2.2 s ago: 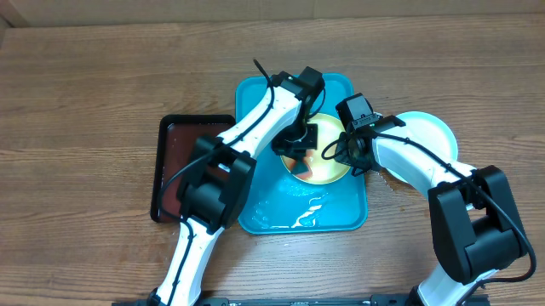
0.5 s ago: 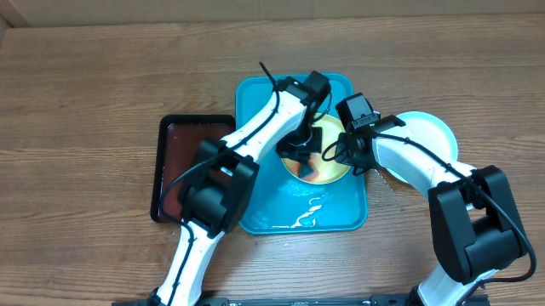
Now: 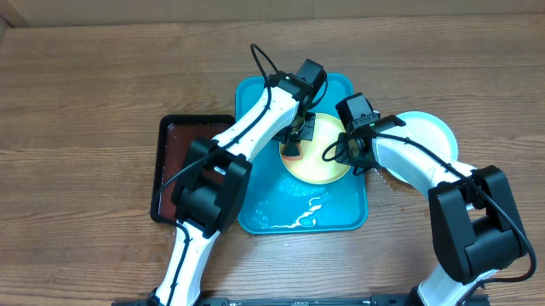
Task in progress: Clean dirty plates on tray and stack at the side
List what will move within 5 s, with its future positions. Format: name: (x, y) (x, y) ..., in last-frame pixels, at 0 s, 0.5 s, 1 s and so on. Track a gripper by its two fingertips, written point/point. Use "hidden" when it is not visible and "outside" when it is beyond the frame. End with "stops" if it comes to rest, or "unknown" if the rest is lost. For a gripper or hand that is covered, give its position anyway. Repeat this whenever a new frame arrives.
yellow plate: (316, 149) (315, 150) (312, 155) (309, 154) (289, 137) (238, 142) (205, 146) (203, 146) (207, 143) stops
green and red sponge: (293, 145) (244, 129) (206, 158) (212, 174) (212, 172) (212, 172) (212, 172) hidden (212, 172) stops
left gripper: (288, 142)/(298, 144) (236, 125)/(248, 126) (200, 154)/(212, 154) (190, 149)/(205, 150) (123, 66)/(154, 73) (100, 58)/(135, 66) (87, 53)/(124, 62) stops
right gripper: (339, 153)/(343, 157) (339, 153)/(343, 157) (338, 155)/(342, 159) (335, 150)/(339, 155) (311, 128)/(316, 132) (244, 139)/(250, 137) (200, 149)/(206, 142) (194, 152)/(201, 145) (197, 148)/(204, 140) stops

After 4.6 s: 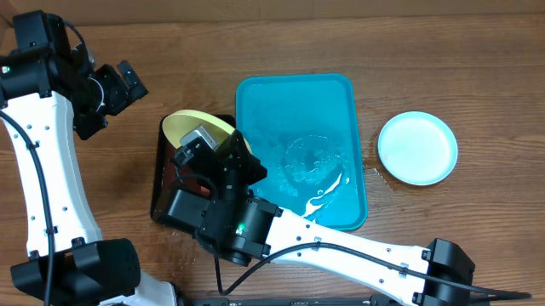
yellow plate: (207, 144) (207, 144) (259, 112) (354, 106) (412, 140) (416, 148) stops
right gripper: (198, 148)/(204, 140) (198, 148)/(204, 140) (270, 114)/(276, 113) (391, 109)/(394, 115) (441, 150)/(445, 155) (428, 146)/(440, 157) (387, 139)/(412, 157) (367, 144)/(405, 149) (385, 148)/(436, 136) (383, 175)/(432, 161) (377, 181)/(424, 164)

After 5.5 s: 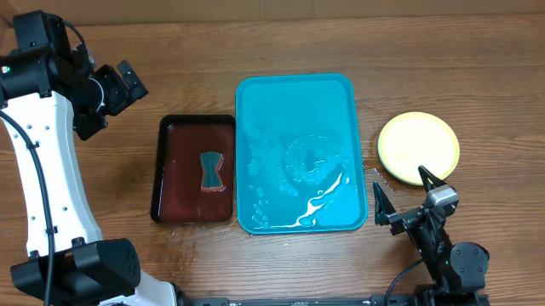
left gripper: (87, 53)/(124, 62) (98, 53)/(137, 63) (102, 73)/(152, 77) (99, 136)/(154, 128) (129, 181)/(178, 169) (144, 183)/(189, 174) stops

